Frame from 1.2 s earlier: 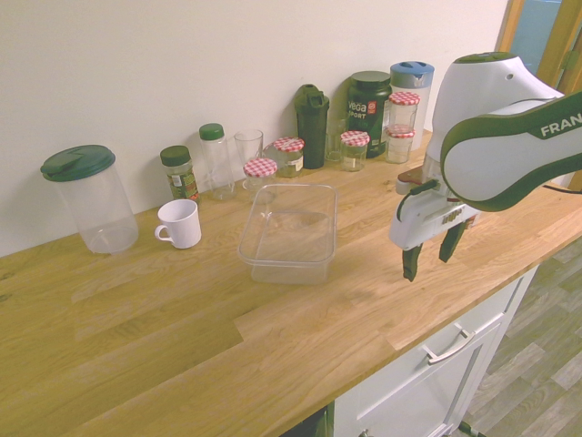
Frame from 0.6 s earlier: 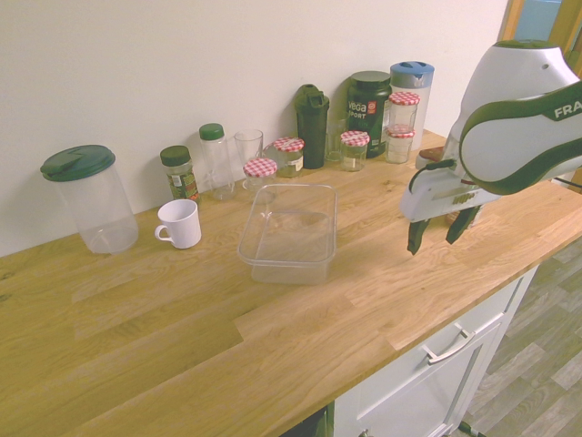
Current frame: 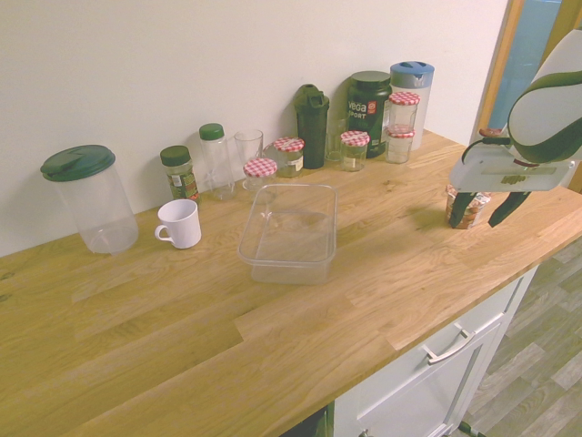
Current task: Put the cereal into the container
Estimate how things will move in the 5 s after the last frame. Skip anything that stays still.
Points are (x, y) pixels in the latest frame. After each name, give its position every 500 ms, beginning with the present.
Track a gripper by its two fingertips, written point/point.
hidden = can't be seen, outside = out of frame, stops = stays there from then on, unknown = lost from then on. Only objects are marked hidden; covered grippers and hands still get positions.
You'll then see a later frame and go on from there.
orange cereal cup: (466, 207) (466, 205) (467, 204) (468, 202) (468, 200) (468, 197) (464, 195) (461, 190) (460, 175) (437, 165) (367, 181)
robot gripper: (453, 226)/(492, 225) (455, 219)/(495, 219) (458, 213)/(498, 213) (457, 209)/(497, 208) (455, 206)/(495, 202) (454, 203)/(492, 198) (450, 203)/(483, 198) (453, 198)/(479, 194) (454, 183)/(478, 179) (432, 173)/(454, 164) (362, 190)/(379, 176)

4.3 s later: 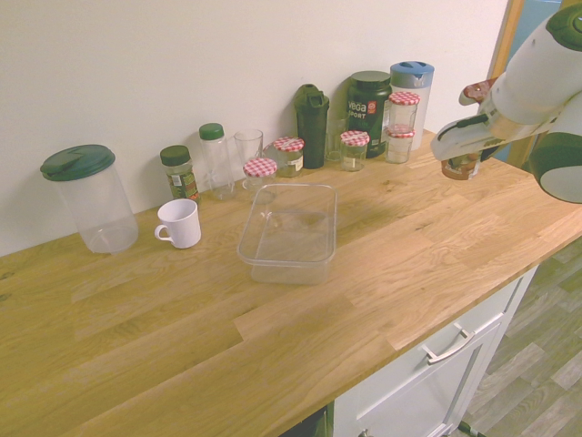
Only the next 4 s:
orange cereal cup: (460, 159) (390, 175) (328, 191) (319, 203) (309, 216) (308, 218) (313, 229) (315, 229) (303, 229)
robot gripper: (455, 168)/(479, 160) (386, 185)/(404, 172) (325, 201)/(337, 184) (317, 213)/(328, 195) (310, 225)/(318, 206) (310, 227)/(318, 204) (315, 235)/(321, 213) (318, 236)/(324, 210) (314, 230)/(323, 194)

